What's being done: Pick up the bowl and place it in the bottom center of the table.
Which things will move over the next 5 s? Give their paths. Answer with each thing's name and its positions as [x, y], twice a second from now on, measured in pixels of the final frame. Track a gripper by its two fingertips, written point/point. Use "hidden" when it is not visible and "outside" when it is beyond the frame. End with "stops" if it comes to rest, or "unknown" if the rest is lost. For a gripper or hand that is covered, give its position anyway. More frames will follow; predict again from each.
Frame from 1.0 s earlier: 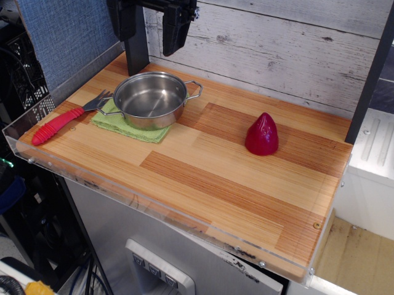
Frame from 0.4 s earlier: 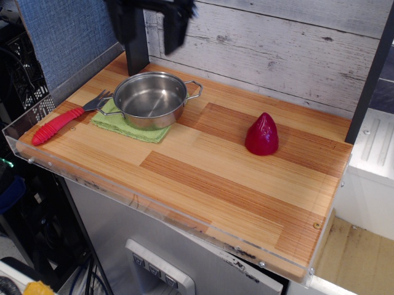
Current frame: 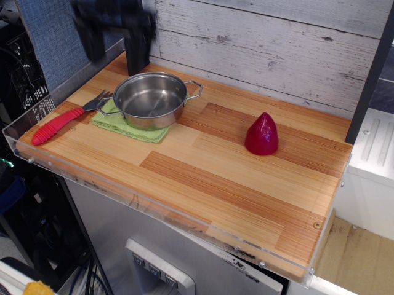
steel bowl with two handles: [150, 100] [150, 100] [150, 100] [147, 101] [140, 103] [137, 103] [147, 98] [173, 127] [172, 165] [177, 163] [186, 162]
black robot gripper: [95, 60]/[139, 69] [116, 81]/[157, 92] [137, 103]/[176, 114] [148, 111]/[178, 121] [152, 110]/[171, 117] [158, 109]/[168, 114] [171, 106]/[182, 111] [198, 137]/[209, 143] [196, 174]/[207, 180] [187, 142]/[209, 149] [170, 86]/[209, 95]

